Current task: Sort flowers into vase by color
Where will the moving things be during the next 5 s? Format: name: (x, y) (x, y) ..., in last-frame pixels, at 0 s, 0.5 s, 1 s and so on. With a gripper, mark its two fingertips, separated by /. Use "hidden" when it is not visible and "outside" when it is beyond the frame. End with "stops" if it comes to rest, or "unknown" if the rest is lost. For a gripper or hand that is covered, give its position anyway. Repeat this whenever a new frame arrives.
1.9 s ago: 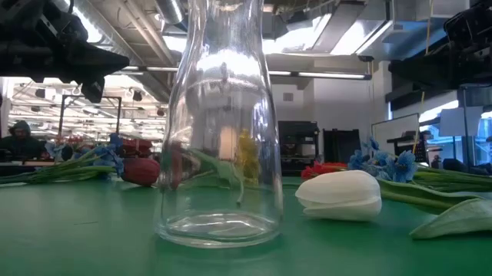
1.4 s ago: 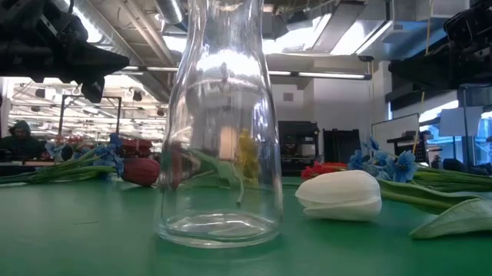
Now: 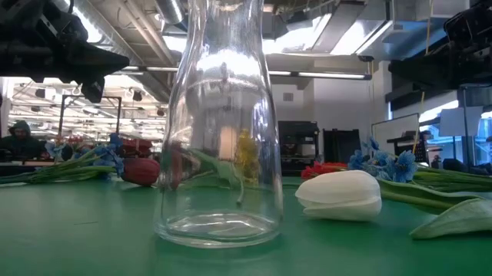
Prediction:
robot's right gripper: (390, 72)/(390, 72) (390, 72)/(390, 72) (390, 72)/(390, 72) (390, 72)/(390, 72) (390, 72)/(390, 72) (390, 72)/(390, 72) (390, 72)/(390, 72) (390, 72)/(390, 72) (390, 71)/(390, 72) (394, 36)/(394, 36) (374, 72)/(374, 72)

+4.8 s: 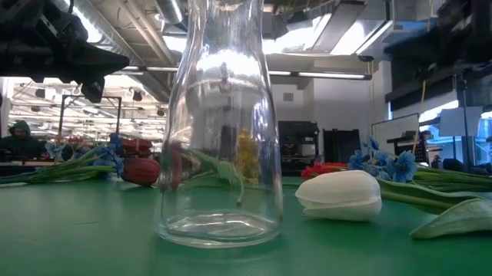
red flower bunch: (338, 172) (338, 172) (338, 172) (338, 172) (338, 172) (340, 172) (342, 170) (329, 132) (309, 4) hidden hidden
robot's right gripper: (384, 54)/(383, 54) (370, 94)/(370, 94) (362, 142)/(366, 143) (352, 156)/(361, 160) (354, 174)/(366, 176) (355, 182)/(367, 184) (362, 182)/(364, 182) (339, 130)/(340, 131) (305, 2)/(305, 3) outside outside

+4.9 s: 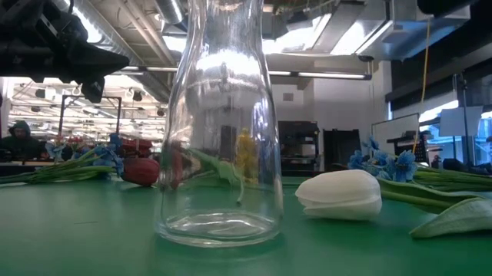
robot's right gripper: outside outside outside outside outside (291, 82)/(299, 93) (250, 134)/(266, 145) (232, 165)/(252, 174) (224, 180)/(245, 184) (232, 180)/(239, 182) (241, 136)/(241, 137)

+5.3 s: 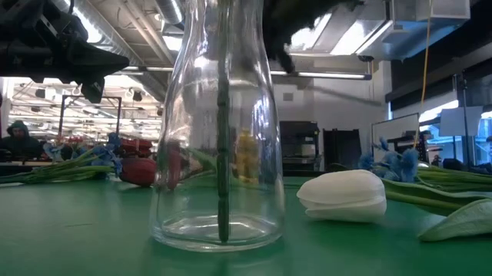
flower bunch with light green stem: (265, 77) hidden hidden hidden hidden hidden (248, 38) (232, 57) (207, 88) stops
robot's right gripper: (227, 61)/(227, 62) outside outside outside outside outside outside outside outside outside (311, 20)/(327, 38)

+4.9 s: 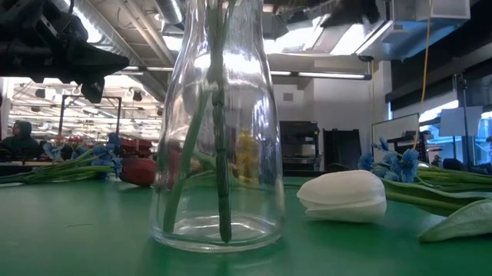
blue flower bunch: (69, 166) (69, 166) (69, 166) (69, 166) (69, 166) (69, 166) (69, 166) (71, 166) (78, 165) (125, 115) (192, 49)
robot's left gripper: (126, 60)/(126, 60) (126, 53)/(126, 53) (117, 5)/(117, 5) (141, 71)/(141, 67) (87, 96)/(91, 93) (28, 137)/(34, 134) (31, 163)/(41, 162) (14, 185)/(37, 186) (41, 187)/(49, 187) (105, 142)/(106, 142) (201, 47)/(202, 46)
robot's right gripper: (306, 9)/(321, 29) (328, 81)/(346, 85) (324, 106)/(343, 106) (320, 101)/(339, 100) (317, 100)/(335, 98) (317, 101)/(334, 100) (316, 100)/(333, 99) (316, 100)/(333, 99) (315, 99)/(333, 99) (310, 102)/(328, 102) (302, 105)/(318, 109)

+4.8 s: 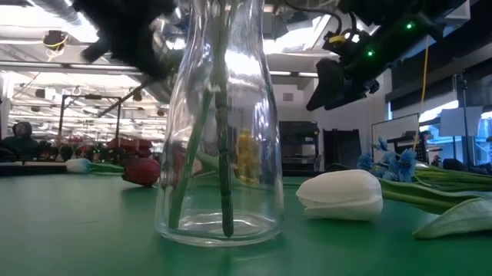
blue flower bunch: (171, 61) (215, 34) (219, 27) (221, 20) (224, 14) (229, 12) stops
robot's left gripper: (164, 78)/(165, 78) (228, 47)/(228, 46) (234, 53)/(235, 53) (254, 54)/(254, 54) (250, 55)/(251, 55) (250, 55)/(250, 55) (263, 67)/(263, 67) (264, 78)/(264, 77) (257, 103)/(260, 101) (254, 105)/(261, 100) (217, 93)/(225, 90)
robot's right gripper: (307, 109)/(325, 109) (301, 105)/(317, 110) (291, 90)/(306, 94) (284, 89)/(295, 98) (321, 60)/(329, 75) (321, 75)/(330, 86) (318, 75)/(326, 88) stops

